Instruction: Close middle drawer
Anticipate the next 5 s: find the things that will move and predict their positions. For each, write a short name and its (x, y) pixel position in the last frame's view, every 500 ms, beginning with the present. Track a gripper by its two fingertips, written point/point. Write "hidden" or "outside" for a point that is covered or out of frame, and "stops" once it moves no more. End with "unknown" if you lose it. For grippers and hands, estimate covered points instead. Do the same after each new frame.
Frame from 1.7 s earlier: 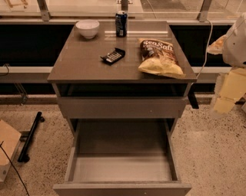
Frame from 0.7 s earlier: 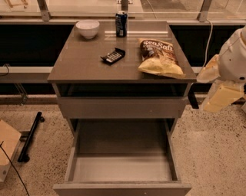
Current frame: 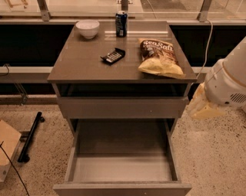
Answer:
robot gripper: (189, 109)/(191, 116) (185, 117)/(187, 123) (181, 125)/(183, 131) (178, 134)/(180, 140) (175, 146)/(177, 151) (172, 157)/(174, 162) (171, 163)/(172, 168) (169, 167)/(171, 172) (165, 175)/(168, 180) (162, 182)/(165, 187) (162, 189)/(164, 193)

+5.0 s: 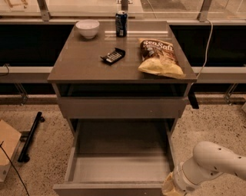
grey drawer: (122, 157) (122, 155) (122, 154) (122, 150) (122, 144) (122, 139) (122, 134) (122, 130) (122, 128) (122, 126) (122, 125)
robot gripper: (162, 189)/(164, 193) (160, 189)/(162, 194) (158, 190)/(161, 194) (155, 187)/(157, 191) (150, 177)/(151, 181) (148, 170)/(150, 174) (147, 163)/(148, 167) (147, 160)/(148, 163) (147, 152)/(148, 155) (147, 146)/(148, 149) (147, 144)/(148, 148)

